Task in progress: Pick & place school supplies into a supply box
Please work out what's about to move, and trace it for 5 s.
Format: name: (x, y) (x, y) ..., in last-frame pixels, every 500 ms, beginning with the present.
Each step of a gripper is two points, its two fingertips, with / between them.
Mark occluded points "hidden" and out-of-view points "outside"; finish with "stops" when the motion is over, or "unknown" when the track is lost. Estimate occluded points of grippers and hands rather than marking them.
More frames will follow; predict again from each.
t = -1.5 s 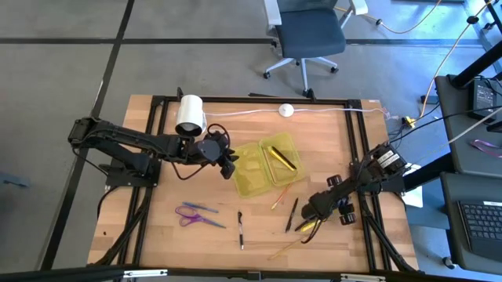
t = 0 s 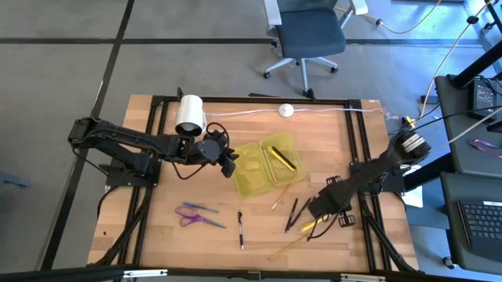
robot's left gripper: (235, 152)/(238, 156) (235, 152)/(238, 156) (236, 157)/(239, 161) (236, 164)/(238, 169) (236, 164)/(238, 169) (236, 164)/(238, 169) (236, 163)/(238, 169) (237, 164)/(238, 170) (237, 166)/(237, 172) (237, 171)/(236, 177) (237, 166)/(236, 179)
robot's right gripper: (344, 206)/(343, 204) (317, 205)/(317, 203) (295, 175)/(296, 173) (295, 168)/(296, 167) (295, 170)/(296, 169) (295, 170)/(296, 168) (294, 171)/(296, 168) (287, 163)/(290, 158) (290, 174)/(291, 167) (294, 182)/(294, 176) (292, 182)/(292, 175)

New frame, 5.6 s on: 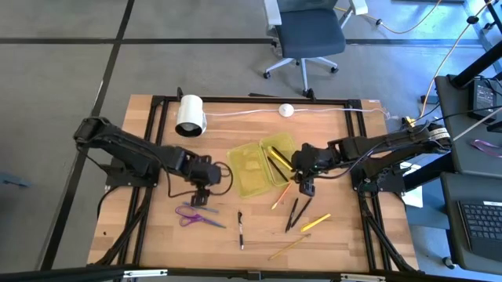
blue pen: (200, 207) (200, 207) (200, 207) hidden hidden hidden (204, 206) (204, 206) (231, 191) (252, 170) (255, 160)
robot's left gripper: (212, 182)/(211, 194) (206, 196)/(203, 207) (202, 201)/(200, 210) (199, 202)/(197, 210) (195, 204)/(193, 212) (190, 205)/(189, 212) (191, 207)/(191, 209) (191, 208)/(191, 208) (226, 194)/(227, 195) (254, 173)/(254, 174) (258, 164)/(258, 165)
robot's right gripper: (291, 179)/(291, 172) (289, 175)/(290, 168) (289, 175)/(290, 168) (289, 175)/(290, 168) (289, 175)/(290, 168) (289, 175)/(290, 169) (289, 175)/(290, 169) (290, 176)/(290, 169) (275, 178)/(275, 171) (268, 179)/(266, 171) (262, 168)/(261, 159)

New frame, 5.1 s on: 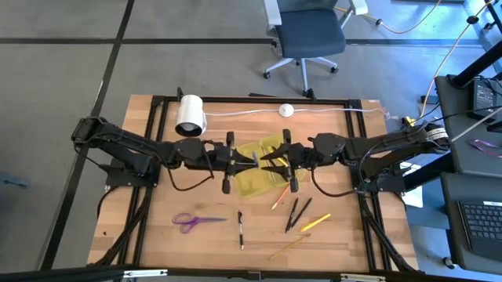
blue pen: (255, 159) (255, 159) (255, 159) (255, 158) (258, 154) (268, 151) (275, 161) (276, 164) stops
robot's left gripper: (258, 163)/(258, 164) (258, 163)/(258, 164) (258, 163)/(258, 163) (258, 161)/(258, 162) (255, 156)/(255, 162) (245, 172)/(244, 177) (219, 190)/(219, 195) (200, 200)/(201, 205) (198, 203)/(200, 207) (198, 204)/(201, 213) (190, 212)/(193, 222)
robot's right gripper: (261, 168)/(260, 159) (256, 166)/(256, 156) (254, 165)/(254, 158) (253, 162)/(253, 160) (254, 158)/(254, 156) (274, 154)/(274, 153) (276, 165)/(277, 164) (279, 167)/(280, 165) stops

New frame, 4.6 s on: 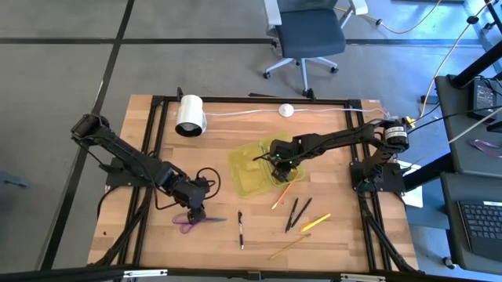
purple-handled scissors: (195, 222) (195, 222) (195, 222) (196, 221) (199, 216) (222, 203) (248, 191) (253, 188) (248, 189) stops
robot's left gripper: (199, 205)/(203, 214) (188, 215)/(191, 224) (181, 218)/(185, 227) (181, 218)/(183, 225) (183, 222)/(184, 224) (210, 208)/(211, 211) (247, 195)/(247, 198) (255, 191)/(253, 193) (251, 193)/(249, 195) (249, 195)/(247, 198) (248, 196)/(246, 198)
robot's right gripper: (280, 168)/(283, 165) (280, 168)/(283, 165) (280, 168)/(283, 165) (281, 169)/(283, 165) (280, 166)/(283, 161) (279, 158)/(280, 153) (278, 167)/(277, 162) (271, 169)/(268, 162) (274, 178)/(269, 171) (263, 178)/(258, 172) (251, 183)/(245, 177)

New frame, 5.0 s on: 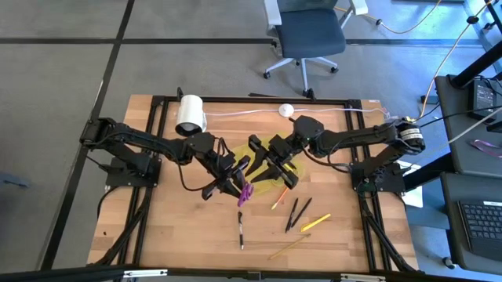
purple-handled scissors: (246, 192) (246, 192) (246, 192) (248, 191) (253, 191) (257, 188) (267, 178) (277, 167) (288, 156) (291, 152) (288, 155)
robot's left gripper: (248, 196)/(246, 198) (246, 198)/(244, 200) (248, 193)/(245, 195) (248, 192)/(246, 195) (255, 185)/(250, 190) (251, 183)/(245, 188) (252, 175)/(248, 179) (246, 164)/(246, 169) (235, 166)/(237, 171) stops
robot's right gripper: (251, 183)/(245, 177) (249, 192)/(243, 186) (250, 195)/(244, 190) (248, 192)/(245, 190) (249, 192)/(246, 190) (250, 193)/(247, 191) (256, 189)/(254, 187) (271, 170)/(270, 168) (278, 159)/(278, 157) (283, 151)/(283, 149) (277, 151)/(278, 150)

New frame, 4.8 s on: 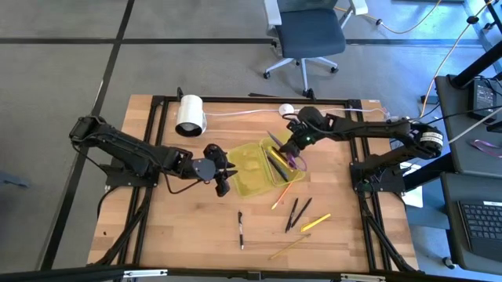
purple-handled scissors: (289, 154) (287, 157) (285, 161) (286, 161) (287, 161) (284, 164) stops
robot's right gripper: (278, 151)/(279, 150) (275, 155)/(275, 154) (275, 159)/(275, 158) (275, 159)/(276, 159) (275, 157)/(276, 156) (274, 157)/(277, 155) (274, 148)/(276, 146) (279, 157)/(278, 153) (303, 188)/(301, 183) (315, 206)/(312, 201) (311, 218)/(309, 213)

